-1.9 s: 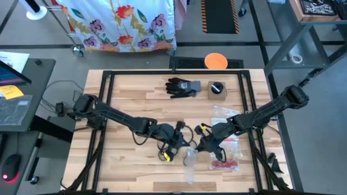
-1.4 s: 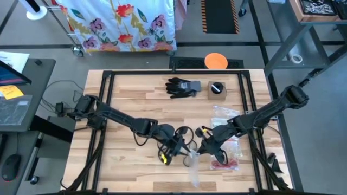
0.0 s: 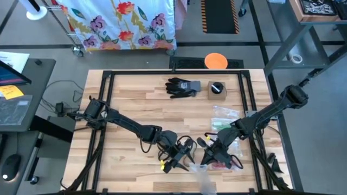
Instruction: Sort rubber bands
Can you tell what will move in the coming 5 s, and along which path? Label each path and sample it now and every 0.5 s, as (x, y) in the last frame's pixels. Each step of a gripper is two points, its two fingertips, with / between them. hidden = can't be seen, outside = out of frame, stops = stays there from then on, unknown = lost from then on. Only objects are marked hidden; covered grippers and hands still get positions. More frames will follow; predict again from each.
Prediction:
clear plastic zip bag: (203, 180) (209, 176) (207, 174) (206, 174) (203, 177) (200, 177) (196, 164) (191, 145) (189, 139) (187, 134) (187, 133)
robot's left gripper: (194, 165)/(188, 171) (194, 169)/(188, 176) (194, 169)/(188, 176) (194, 172)/(189, 177) (188, 179)/(188, 179) (190, 177)/(190, 177) (189, 165)/(189, 165) (186, 134)/(186, 134) (181, 126)/(181, 126) (177, 125)/(177, 125) (180, 130)/(180, 130)
robot's right gripper: (201, 167)/(201, 167) (202, 167)/(202, 167) (202, 169)/(202, 169) (199, 164)/(199, 164) (200, 162)/(200, 162) (199, 162)/(198, 162) (198, 154)/(193, 147) (201, 118)/(203, 109) (202, 107)/(206, 100) (186, 111)/(190, 103) (183, 120)/(184, 114)

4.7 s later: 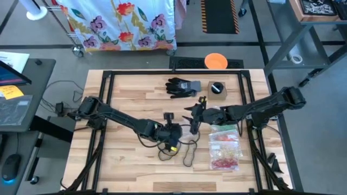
robot's left gripper: (177, 127)/(177, 127) (181, 129)/(181, 129) (183, 130)/(183, 130) (183, 130)/(183, 130) (183, 133)/(183, 133) (183, 134)/(183, 134) (179, 131)/(179, 131) (171, 128)/(171, 128) (177, 126)/(177, 126) (182, 128)/(182, 128) (182, 128)/(182, 128)
robot's right gripper: (183, 117)/(185, 110) (183, 122)/(184, 115) (187, 123)/(188, 117) (188, 119)/(188, 119) (189, 111)/(189, 111) (192, 110)/(192, 109) (205, 142)/(205, 141) (199, 140)/(198, 136) (189, 120)/(191, 114) (187, 123)/(188, 117) (189, 124)/(191, 118)

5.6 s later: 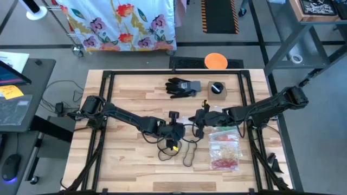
clear plastic zip bag: (188, 125) (192, 117) (189, 118) (190, 110) (190, 110) (192, 108) (193, 107) (193, 107) (190, 110) stops
black rubber band: (168, 147) (168, 147) (168, 147) (168, 147) (168, 147) (168, 147) (168, 147) (171, 143) (179, 132) (189, 110) (189, 102)
robot's left gripper: (182, 128)/(182, 128) (188, 132)/(188, 132) (187, 127)/(187, 133) (175, 121)/(176, 128) (172, 133)/(171, 140) (168, 137)/(168, 144) (168, 138)/(168, 145) (171, 136)/(171, 136) (182, 129)/(182, 129) (191, 103)/(191, 103) (188, 98)/(188, 98)
robot's right gripper: (189, 120)/(189, 120) (185, 120)/(185, 120) (188, 114)/(188, 114) (198, 104)/(198, 104) (198, 105)/(198, 105) (200, 104)/(200, 104) (201, 103)/(201, 103) (201, 103)/(201, 103) (197, 107)/(197, 107) stops

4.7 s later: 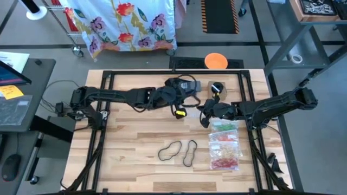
clear plastic zip bag: (190, 111) (190, 111) (189, 111) (190, 109) (190, 108) (190, 107) (191, 106) (192, 105) stops
robot's left gripper: (189, 96)/(189, 96) (188, 101)/(188, 101) (190, 99)/(190, 99) (193, 103)/(193, 103) (192, 103)/(192, 103) (188, 99)/(188, 99) (184, 101)/(184, 101) (186, 104)/(186, 104) (191, 110)/(191, 110) (188, 111)/(188, 111) (185, 108)/(185, 108)

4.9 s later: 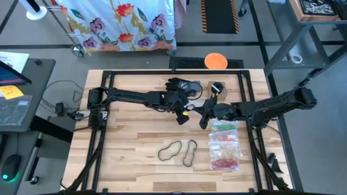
clear plastic zip bag: (194, 103) (193, 104) (192, 106) (196, 107) (200, 109) (197, 112) (194, 114) (191, 115) (188, 115) stops
black rubber band: (191, 105) (191, 106) (191, 107) (194, 107) (197, 108) (195, 112) (193, 114) (190, 115) (187, 116) stops
black rubber band: (170, 151) (170, 151) (170, 151) (170, 151) (170, 151) (175, 145) (185, 134) (194, 122) (194, 108) (192, 110) (191, 110)
robot's left gripper: (185, 109)/(185, 109) (187, 108)/(187, 108) (185, 106)/(186, 109) (182, 102)/(183, 106) (174, 134)/(174, 138) (175, 144)/(175, 147) (174, 142)/(174, 142) (195, 122)/(195, 122) (193, 101)/(193, 101) (189, 106)/(189, 106) (191, 107)/(191, 107)
robot's right gripper: (194, 109)/(194, 109) (192, 109)/(192, 109) (192, 108)/(192, 108) (206, 102)/(206, 102) (208, 106)/(208, 106) (208, 106)/(208, 106) (208, 104)/(208, 104) (201, 110)/(201, 110) (196, 113)/(196, 113) stops

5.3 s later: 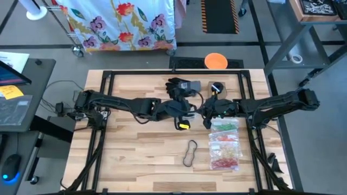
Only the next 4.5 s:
clear plastic zip bag: (188, 115) (189, 115) (190, 115) (188, 114) (186, 112) (186, 112) (187, 112) (187, 112) (186, 109) (186, 108)
black rubber band: (187, 115) (188, 115) (189, 115) (187, 113) (185, 111) (185, 111) (185, 112) (185, 112) (185, 109) (185, 108)
black rubber band: (190, 110) (191, 109) (192, 108) (191, 105) (190, 101) (190, 98) (191, 97) (192, 98) stops
robot's left gripper: (192, 105)/(192, 106) (196, 105)/(196, 105) (196, 104)/(196, 104) (195, 104)/(195, 104) (192, 92)/(192, 92) (192, 89)/(192, 89) (194, 92)/(194, 92) stops

